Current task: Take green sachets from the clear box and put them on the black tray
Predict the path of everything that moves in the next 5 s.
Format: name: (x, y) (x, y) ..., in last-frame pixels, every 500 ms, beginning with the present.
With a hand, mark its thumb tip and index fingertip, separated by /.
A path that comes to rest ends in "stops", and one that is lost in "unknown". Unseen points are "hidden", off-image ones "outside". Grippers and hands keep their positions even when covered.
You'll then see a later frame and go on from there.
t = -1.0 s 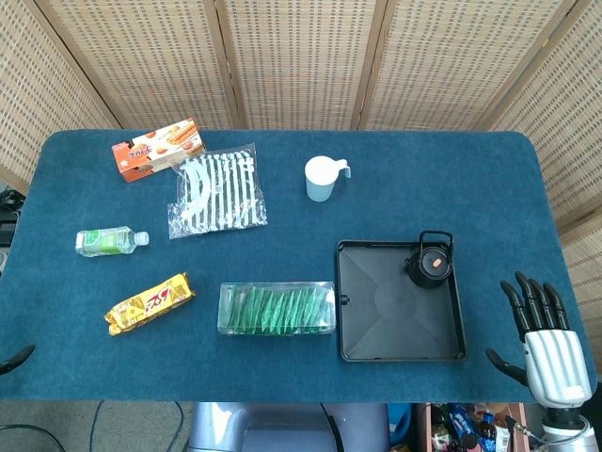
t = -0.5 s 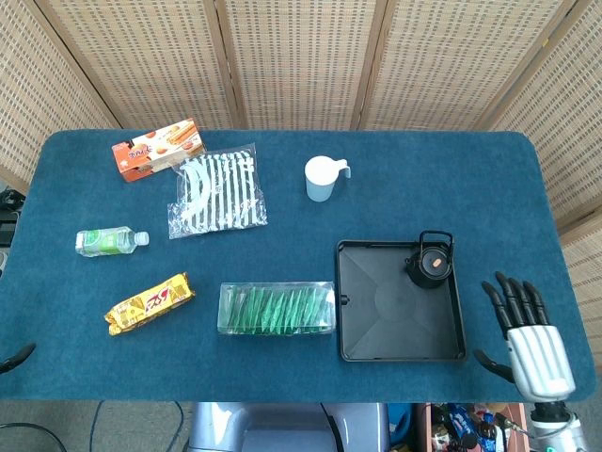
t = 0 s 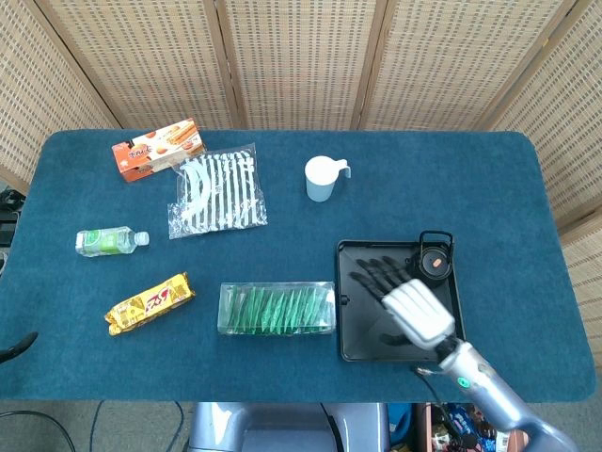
clear plastic box with hinged lid: (277, 308) (277, 308) (277, 308) (273, 304) (272, 300) (271, 290) (273, 286) (279, 291) (277, 280) stops
small bunch of green sachets: (316, 310) (316, 310) (316, 310) hidden (313, 305) (314, 300) (316, 294) stops
left robot hand: (38, 332)/(0, 262) (39, 328)/(0, 257) (40, 327)/(9, 254) (40, 327)/(10, 254) (41, 327)/(10, 254) (42, 327)/(11, 254) (43, 327)/(14, 254) (43, 328)/(15, 254) (44, 328)/(16, 254) stops
right robot hand: (380, 337)/(351, 273) (305, 337)/(262, 283) (295, 334)/(257, 282) (291, 326)/(261, 285) (291, 294)/(267, 256) (297, 261)/(281, 229) (313, 253)/(301, 229) (319, 254)/(313, 235) (308, 258)/(294, 188) (313, 289)/(284, 258) (307, 293)/(293, 277)

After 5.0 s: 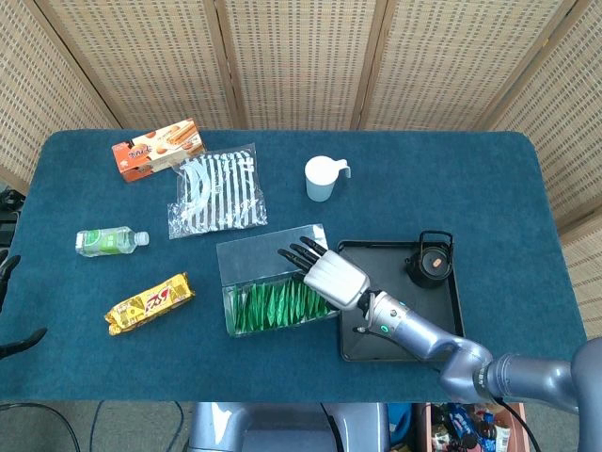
small bunch of green sachets: (321, 295) (321, 295) (321, 295) (320, 295) (317, 296) (315, 295) (314, 287) (339, 272) (391, 300) (402, 317) (399, 314)
right robot hand: (307, 293)/(293, 277) (309, 302)/(291, 282) (313, 304)/(293, 283) (311, 303)/(293, 285) (310, 301)/(295, 287) (308, 298)/(295, 285) (310, 287)/(298, 273) (346, 269)/(338, 258) (399, 298)/(389, 285) (423, 318)/(406, 289) (455, 326)/(455, 268)

